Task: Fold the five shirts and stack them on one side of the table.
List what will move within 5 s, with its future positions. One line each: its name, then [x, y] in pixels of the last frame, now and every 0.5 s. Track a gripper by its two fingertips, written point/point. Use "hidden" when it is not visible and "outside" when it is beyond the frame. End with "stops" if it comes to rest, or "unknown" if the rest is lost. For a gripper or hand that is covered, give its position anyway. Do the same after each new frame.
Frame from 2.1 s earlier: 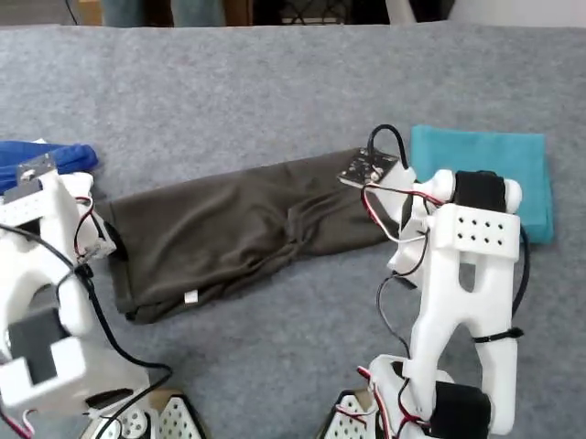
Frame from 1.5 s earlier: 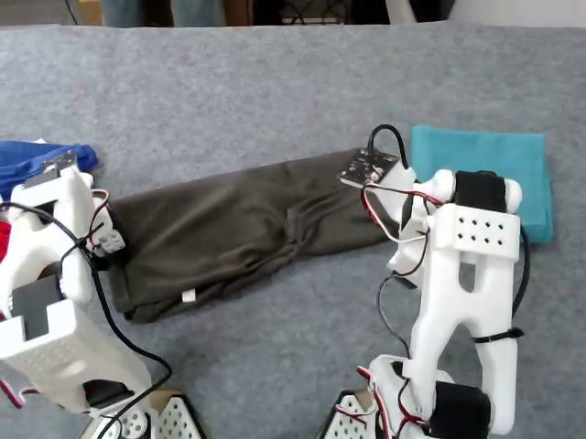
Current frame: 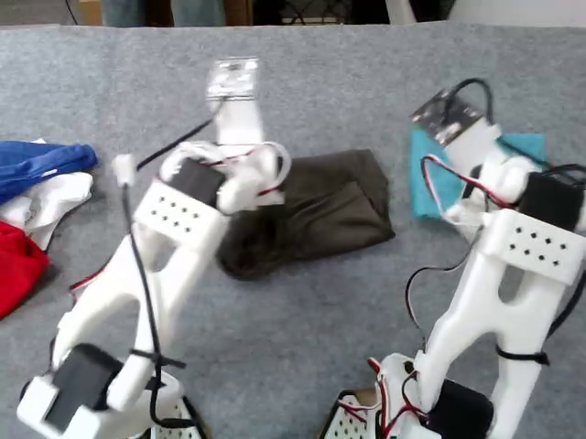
left gripper: [264, 212]/[270, 211] [327, 204]/[334, 204] [344, 178]/[368, 172] [212, 133]/[243, 126] [125, 188]/[148, 181] [137, 237]/[157, 225] [144, 245]/[163, 232] [144, 245]/[163, 232] [161, 239]/[181, 227] [228, 209]/[244, 204] [244, 198]/[252, 197]
right gripper: [475, 243]/[486, 238] [528, 224]/[539, 218] [534, 213]/[546, 207] [424, 198]/[438, 190] [335, 203]/[353, 192] [315, 199]/[333, 189] [322, 214]/[332, 208] [373, 238]/[381, 234] [395, 247]/[411, 238] [374, 214]/[393, 206] [379, 235]/[398, 229]

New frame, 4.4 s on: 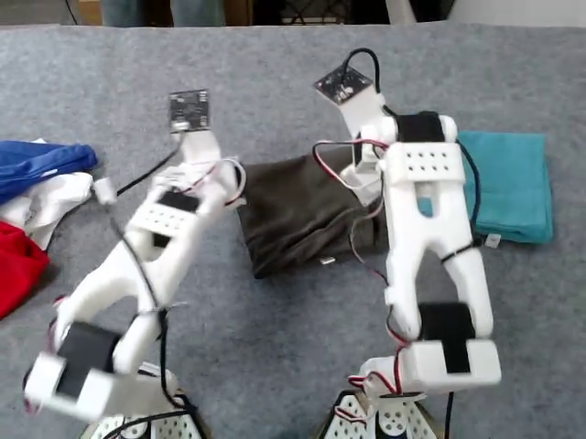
left gripper: [224, 212]/[243, 206] [244, 198]/[252, 197] [245, 198]/[253, 197] [246, 198]/[254, 197] [246, 198]/[254, 197] [243, 194]/[257, 188] [200, 188]/[222, 173] [197, 186]/[223, 168] [203, 185]/[230, 166] [210, 188]/[238, 170] [228, 196]/[257, 180]
right gripper: [373, 209]/[391, 200] [379, 234]/[399, 228] [376, 239]/[391, 233] [374, 243]/[383, 239] [402, 234]/[413, 230] [410, 250]/[427, 242] [387, 260]/[415, 258] [368, 243]/[399, 243] [359, 228]/[387, 229] [359, 227]/[382, 229] [360, 229]/[381, 229]

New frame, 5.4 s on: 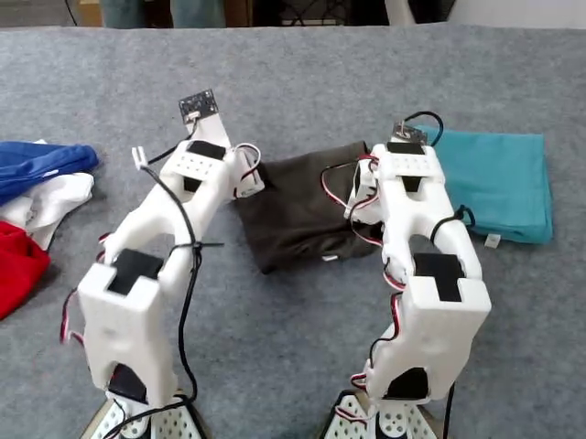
dark olive shirt: [313, 206] [315, 203] [321, 169] [384, 138] [461, 136] [476, 159] [465, 174] [461, 177] stops
left gripper: [243, 202]/[273, 187] [258, 188]/[270, 183] [265, 147]/[273, 145] [323, 128]/[331, 126] [390, 138]/[397, 136] [404, 158]/[411, 156] [390, 166]/[409, 154] [295, 145]/[324, 128] [151, 110]/[183, 97] outside outside
right gripper: [362, 230]/[380, 230] [365, 230]/[376, 230] [375, 191]/[384, 192] [443, 167]/[451, 169] [526, 169]/[534, 171] [541, 189]/[550, 193] [537, 193]/[555, 202] [507, 184]/[533, 195] [452, 178]/[483, 187] [389, 208]/[422, 210] [377, 216]/[411, 217]

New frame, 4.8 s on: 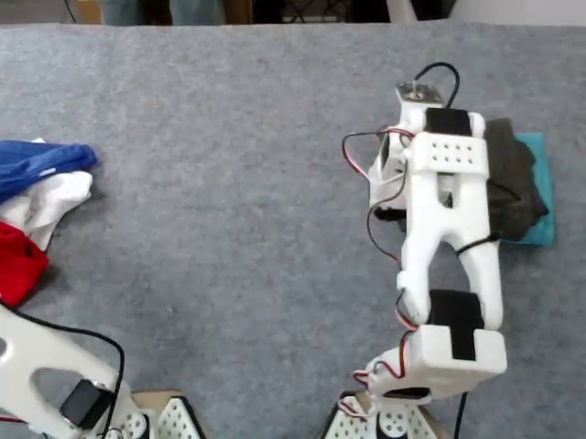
royal blue shirt: [32, 166] [32, 166] [101, 187] [170, 208] [239, 229] [201, 260] [186, 276] [180, 264] [210, 235] [240, 249] [250, 253]
left gripper: outside outside outside outside [182, 241]/[190, 239] [125, 295]/[132, 292] [104, 316]/[111, 314] [97, 311]/[104, 308] [96, 307]/[105, 303] [88, 302]/[110, 285] [77, 322]/[100, 304]
right gripper: [377, 215]/[411, 217] [377, 218]/[411, 219] [385, 220]/[420, 221] [393, 222]/[429, 223] [401, 224]/[438, 226] [312, 263]/[344, 251] [266, 288]/[288, 274] [266, 268]/[277, 261] [331, 249]/[341, 245] [348, 241]/[357, 237] [338, 221]/[355, 216]

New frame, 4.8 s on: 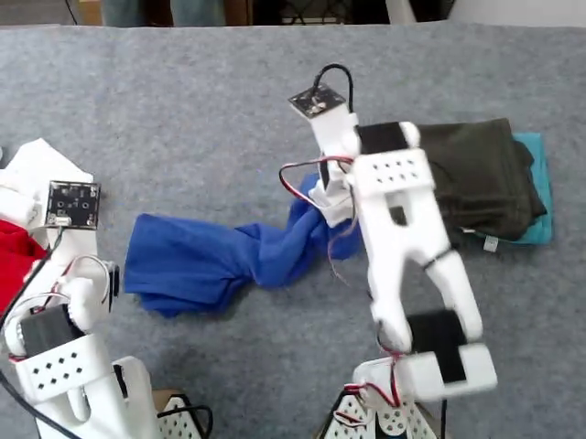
royal blue shirt: [248, 253] [253, 252] [253, 252] [244, 248] [221, 237] [199, 226] [208, 235] [239, 257] [270, 279] stops
left gripper: [94, 312]/[117, 294] [52, 338]/[73, 320] [60, 346]/[80, 330] [63, 350]/[83, 335] [59, 348]/[79, 332] [55, 346]/[76, 329] [79, 330]/[101, 315] [122, 307]/[145, 292] [165, 283]/[190, 270] [178, 255]/[205, 252] [190, 247]/[220, 241]
right gripper: [338, 229]/[350, 225] [338, 210]/[363, 203] [260, 246]/[283, 234] [213, 255]/[233, 241] [212, 221]/[228, 211] [212, 187]/[223, 182] [241, 197]/[250, 193] [290, 235]/[300, 230] [340, 273]/[349, 268] [342, 277]/[353, 273] [342, 277]/[353, 273]

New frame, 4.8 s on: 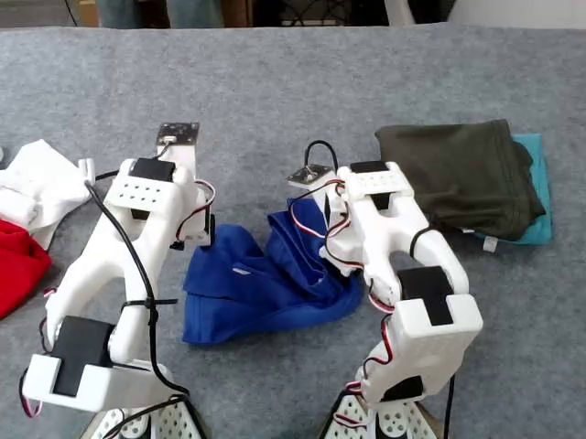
royal blue shirt: [270, 279] [270, 279] [270, 279] [270, 280] [270, 280] [270, 280] [266, 277] [243, 273] [198, 271] [175, 275] [182, 288]
left gripper: [181, 251]/[211, 246] [203, 242]/[234, 234] [195, 252]/[226, 247] [187, 262]/[218, 260] [191, 262]/[221, 259] [197, 261]/[221, 258] [184, 255]/[192, 254] [126, 249]/[134, 247] [49, 255]/[56, 251] [18, 271]/[24, 266] [21, 276]/[28, 271]
right gripper: [342, 277]/[353, 273] [342, 277]/[353, 273] [342, 277]/[353, 273] [342, 277]/[353, 273] [342, 277]/[353, 273] [342, 277]/[353, 273] [341, 277]/[353, 273] [330, 270]/[345, 264] [304, 253]/[325, 241] [286, 262]/[305, 251] [318, 303]/[329, 298]

